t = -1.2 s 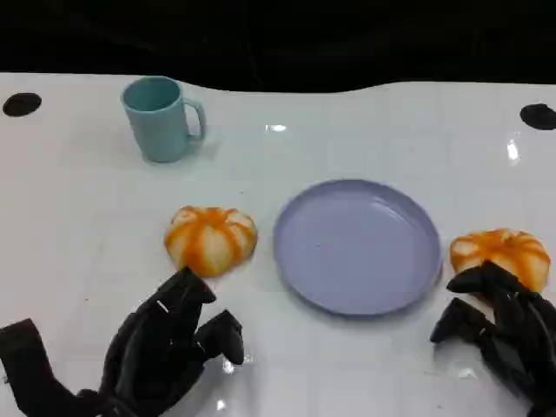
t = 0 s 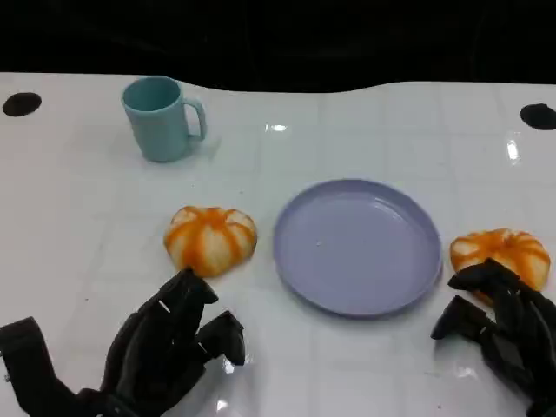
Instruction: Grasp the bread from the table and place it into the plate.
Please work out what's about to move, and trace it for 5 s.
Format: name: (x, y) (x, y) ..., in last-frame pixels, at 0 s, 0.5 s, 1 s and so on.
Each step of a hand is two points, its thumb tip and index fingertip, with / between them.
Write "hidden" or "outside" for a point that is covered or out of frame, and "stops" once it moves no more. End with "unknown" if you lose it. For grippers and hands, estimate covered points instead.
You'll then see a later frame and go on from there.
orange-striped ring bread: (210, 241) (210, 241) (210, 241) (210, 241) (210, 241) (210, 241) (211, 241) (212, 241) (232, 223) (269, 198) (309, 183)
left robot hand: (240, 363)/(216, 299) (253, 293)/(253, 234) (223, 281)/(225, 193) (228, 276)/(227, 187) (231, 270)/(228, 187) (232, 266)/(231, 195) (229, 263)/(233, 206) (221, 262)/(235, 221) (235, 250)/(251, 207) (264, 233)/(283, 186) (298, 222)/(320, 173)

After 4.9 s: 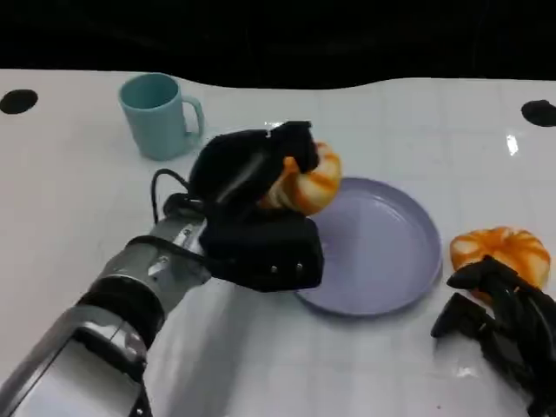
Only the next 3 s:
orange-striped ring bread: (298, 179) (355, 200) (361, 218) (358, 245) (353, 262) stops
left robot hand: (288, 219)/(308, 169) (338, 236)/(367, 187) (349, 249)/(378, 207) (354, 239)/(380, 186) (356, 220)/(376, 151) (302, 205)/(323, 136) (262, 258)/(243, 197)

